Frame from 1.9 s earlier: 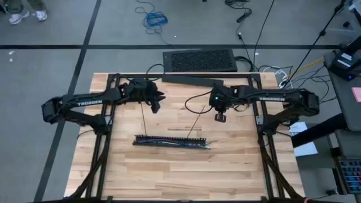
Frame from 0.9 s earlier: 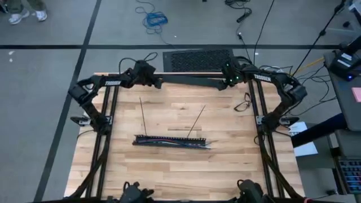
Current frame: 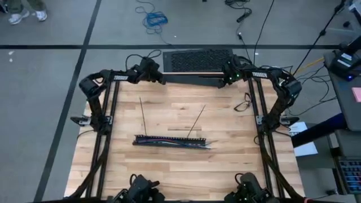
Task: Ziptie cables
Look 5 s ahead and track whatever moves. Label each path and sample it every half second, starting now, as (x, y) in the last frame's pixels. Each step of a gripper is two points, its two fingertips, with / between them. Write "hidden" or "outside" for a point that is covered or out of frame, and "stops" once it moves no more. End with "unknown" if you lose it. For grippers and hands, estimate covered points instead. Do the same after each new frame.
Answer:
black duct cover strip: (193, 81) (193, 81) (192, 81) (193, 87) (193, 93) (192, 98) (191, 101) (191, 98) (192, 95) (195, 104) (197, 110)
left gripper: (166, 82)/(166, 74) (168, 82)/(168, 74) (168, 82)/(168, 76) (169, 86)/(169, 80) (170, 90)/(171, 85) (171, 96)/(172, 91) (171, 100)/(172, 96) (172, 102)/(172, 97) (174, 105)/(172, 99) (177, 114)/(174, 108) (179, 121)/(176, 114)
right gripper: (218, 87)/(219, 79) (216, 87)/(218, 80) (215, 87)/(216, 81) (216, 94)/(218, 88) (217, 101)/(219, 96) (217, 106)/(218, 101) (217, 108)/(218, 102) (222, 106)/(223, 98) (231, 105)/(232, 95) (221, 108)/(221, 98) (211, 113)/(209, 103)

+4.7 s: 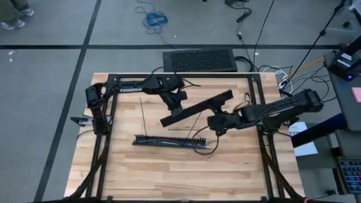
black duct cover strip: (196, 108) (198, 112) (200, 115) (201, 115) (208, 114) (216, 120) (227, 129) (235, 135) (239, 139) stops
left gripper: (179, 118)/(175, 112) (179, 122)/(176, 115) (180, 126)/(176, 119) (180, 127)/(177, 120) (170, 125)/(165, 120) (161, 134)/(157, 129) (167, 144)/(167, 137) (180, 147)/(180, 138) (190, 149)/(190, 138) stops
right gripper: (214, 111)/(213, 100) (208, 115)/(206, 105) (202, 120)/(199, 110) (202, 119)/(199, 112) (207, 118)/(205, 111) (215, 124)/(214, 117) (228, 134)/(227, 125) (235, 139)/(235, 131) (237, 143)/(238, 135) stops

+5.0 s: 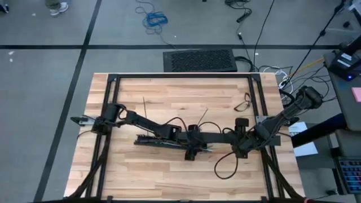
black duct cover strip: (239, 139) (239, 140) (239, 141) (233, 143) (228, 141) (226, 140) (227, 140) (230, 138) stops
slotted black cable duct with wires: (171, 143) (170, 142) (167, 142) (162, 142) (162, 142) (162, 141) (162, 140) (161, 138) stops
black zip tie: (146, 117) (143, 118) (139, 119) (133, 120) (134, 120) (133, 118) (134, 116) (133, 114) stops
black zip tie: (198, 124) (196, 122) (193, 120) (188, 119) (188, 119) (188, 119) (188, 118) (186, 116) stops
left gripper: (191, 150)/(192, 140) (190, 148)/(191, 138) (189, 147)/(189, 137) (185, 147)/(184, 136) (185, 146)/(184, 136) (184, 146)/(184, 136) (184, 145)/(184, 135) (183, 143)/(183, 133) stops
right gripper: (237, 143)/(238, 135) (238, 144)/(238, 135) (237, 145)/(238, 137) (232, 147)/(232, 139) (226, 145)/(226, 136) (225, 144)/(225, 136) (225, 144)/(226, 135) (228, 142)/(229, 134) stops

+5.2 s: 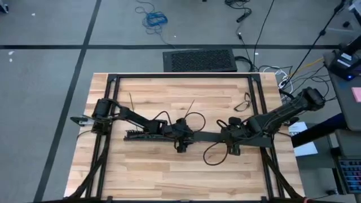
black duct cover strip: (231, 139) (226, 140) (224, 138) (223, 137) (221, 137) stops
right gripper: (231, 143)/(231, 134) (226, 144)/(227, 135) (223, 142)/(223, 134) (222, 141)/(222, 133) (220, 141)/(220, 133) (219, 142)/(219, 133) (218, 144)/(219, 134) (217, 144)/(217, 132) (212, 144)/(212, 131) stops

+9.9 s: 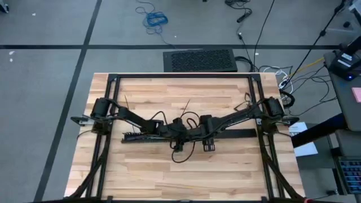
left gripper: (179, 142)/(179, 131) (179, 142)/(179, 131) (179, 142)/(179, 131) (179, 142)/(179, 131) (178, 142)/(178, 131) (177, 141)/(177, 131) (175, 142)/(175, 131) (175, 142)/(175, 131) (173, 143)/(173, 131) (167, 143)/(167, 131) (165, 142)/(165, 131)
right gripper: (208, 139)/(207, 130) (207, 140)/(207, 129) (204, 141)/(203, 129) (200, 141)/(200, 129) (196, 140)/(196, 130) (193, 139)/(193, 131) stops

